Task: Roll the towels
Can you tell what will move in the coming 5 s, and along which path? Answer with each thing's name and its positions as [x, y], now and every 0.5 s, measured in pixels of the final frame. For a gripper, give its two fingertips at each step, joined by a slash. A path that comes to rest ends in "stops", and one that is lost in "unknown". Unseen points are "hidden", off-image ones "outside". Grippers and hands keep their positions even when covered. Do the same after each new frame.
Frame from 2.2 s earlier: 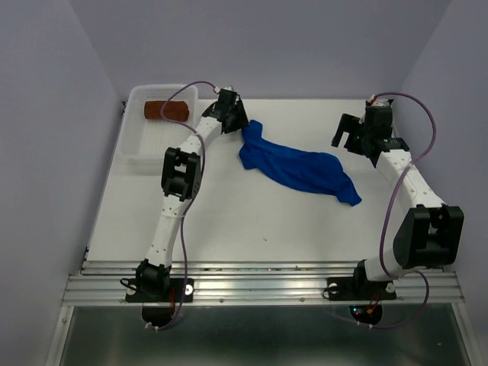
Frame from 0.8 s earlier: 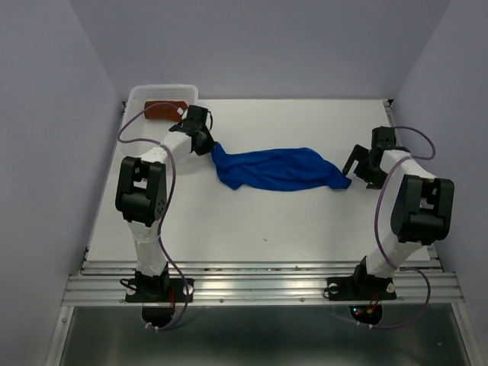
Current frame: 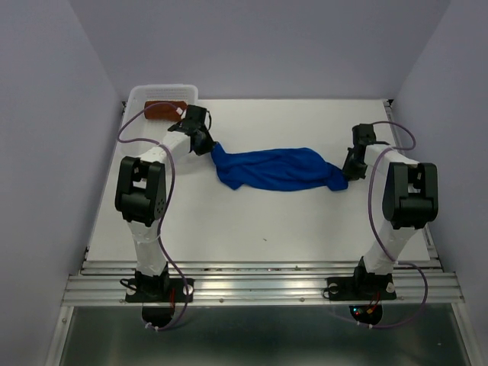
blue towel: [277, 168] [282, 154] [292, 130] [290, 139] [286, 157] [285, 163] [285, 163] [285, 162] [283, 155] [282, 153] [290, 169]
robot's left gripper: [212, 150]/[212, 150] [206, 127]/[206, 127] [176, 95]/[176, 95] [195, 118]/[195, 118] [223, 138]/[242, 129] [210, 186]/[232, 175] [219, 200]/[234, 191] [229, 193]/[229, 193] [220, 148]/[220, 148] [168, 115]/[168, 115] [169, 132]/[169, 132]
robot's right gripper: [349, 179]/[349, 179] [371, 143]/[371, 143] [429, 105]/[429, 105] [426, 115]/[426, 115] [385, 151]/[385, 151] [383, 153]/[383, 153] [380, 156]/[380, 156] [379, 157]/[379, 157] [392, 140]/[392, 140] [428, 119]/[428, 119] [441, 135]/[441, 135]

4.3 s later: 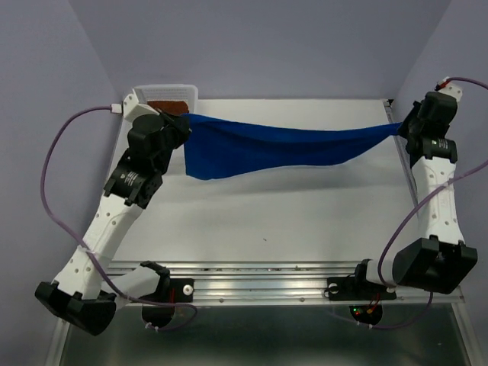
blue towel: [278, 146] [287, 162] [295, 178] [292, 185] [291, 184] [291, 184] [291, 184] [291, 184] [291, 184] [292, 173] [300, 143]
robot's left gripper: [186, 118]/[186, 118] [161, 123]/[161, 123] [191, 137]/[191, 137] [216, 146]/[216, 146] [219, 145]/[219, 145] [218, 146]/[218, 146] [218, 148]/[218, 148] [217, 152]/[217, 152] [216, 153]/[216, 153] [212, 146]/[212, 146] [188, 130]/[188, 130]
robot's right gripper: [412, 125]/[412, 125] [439, 125]/[439, 125] [432, 151]/[433, 152] [376, 144]/[400, 153] [365, 140]/[387, 150] [364, 145]/[380, 151] [367, 148]/[378, 151] [370, 149]/[376, 151] [373, 153]/[375, 153] [383, 140]/[383, 140] [438, 108]/[438, 108]

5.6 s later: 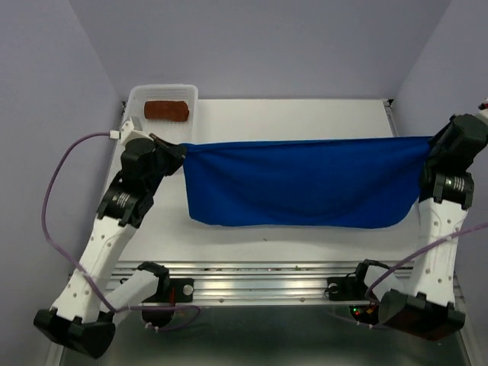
blue towel: [305, 183] [306, 169] [307, 159] [307, 154] [312, 139] [307, 158] [304, 170] [305, 159] [303, 162] [302, 165] [302, 167]
robot's left gripper: [185, 147]/[185, 147] [216, 144]/[216, 144] [219, 124]/[219, 124] [210, 131]/[210, 131] [179, 134]/[179, 134] [211, 123]/[211, 123] [223, 136]/[223, 136] [222, 130]/[222, 130] [216, 145]/[216, 145] [213, 148]/[213, 148] [213, 162]/[213, 162]
robot's right gripper: [455, 133]/[455, 133] [404, 155]/[404, 155] [404, 134]/[404, 134] [413, 132]/[413, 132] [479, 128]/[479, 128] [425, 140]/[425, 140] [407, 139]/[407, 139] [406, 136]/[406, 136] [405, 150]/[405, 150] [407, 152]/[407, 152] [408, 157]/[408, 157]

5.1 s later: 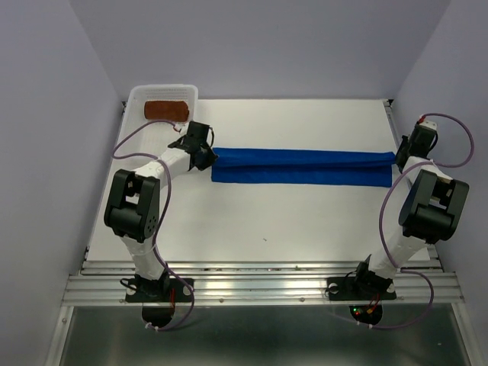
robot's left gripper: [213, 162]/[213, 162] [212, 167]/[212, 167] [212, 174]/[212, 174] [208, 183]/[211, 181] [204, 172]/[224, 161] [217, 170]/[237, 161] [215, 178]/[234, 168] [212, 173]/[234, 164] [199, 168]/[221, 159] stops
robot's right gripper: [407, 158]/[407, 158] [406, 162]/[406, 162] [400, 171]/[400, 171] [395, 174]/[404, 178] [382, 161]/[405, 173] [359, 165]/[378, 177] [365, 165]/[384, 179] [372, 163]/[394, 175] [378, 166]/[402, 172] [376, 170]/[398, 176] [382, 170]/[390, 173]

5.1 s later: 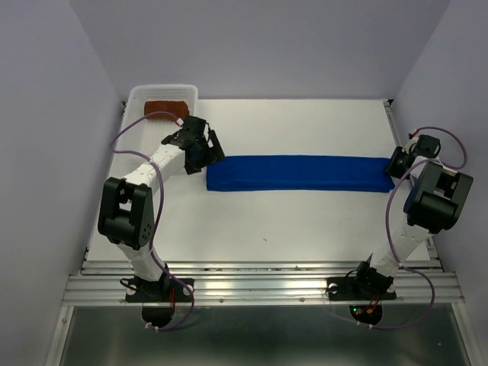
blue towel: [300, 173] [304, 173] [308, 173] [313, 173] [307, 172] [296, 172] [285, 171] [277, 170] [273, 169] [270, 169] [268, 169]
robot's left gripper: [202, 170]/[223, 160] [202, 171]/[223, 162] [213, 181]/[228, 175] [221, 177]/[221, 177] [225, 176]/[225, 176] stops
robot's right gripper: [383, 171]/[387, 173] [390, 173]/[390, 173] [397, 166]/[397, 166] [402, 161]/[402, 161] [382, 155]/[382, 155] [341, 152]/[341, 152] [300, 151]/[300, 151] [271, 142]/[271, 142] [260, 140]/[260, 140] [250, 143]/[250, 143] [239, 150]/[239, 150]

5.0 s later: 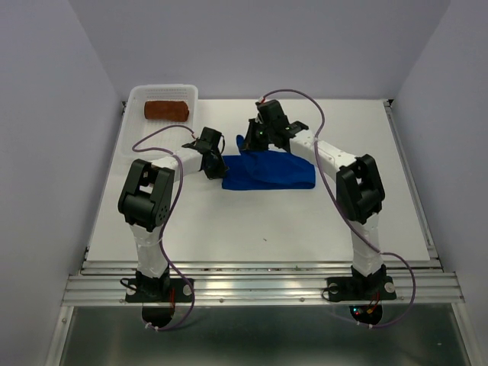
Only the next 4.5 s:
blue towel: [268, 169] [267, 171] [267, 171] [267, 171] [267, 172] [267, 172] [267, 172] [262, 173] [253, 174] [249, 174]
robot's left gripper: [225, 176]/[225, 176] [225, 177]/[225, 177] [225, 177]/[225, 177] [224, 177]/[224, 177] [211, 178]/[221, 173] [224, 162]/[242, 155] [234, 176]/[252, 171] [223, 182]/[240, 176] [208, 180]/[226, 174] [203, 183]/[221, 177]
robot's right gripper: [240, 149]/[240, 149] [235, 157]/[235, 157] [231, 162]/[232, 162] [222, 163]/[230, 165] [224, 142]/[244, 146] [270, 136]/[290, 143] [274, 144]/[294, 150] [276, 148]/[296, 153] [274, 151]/[294, 155] [270, 156]/[288, 159]

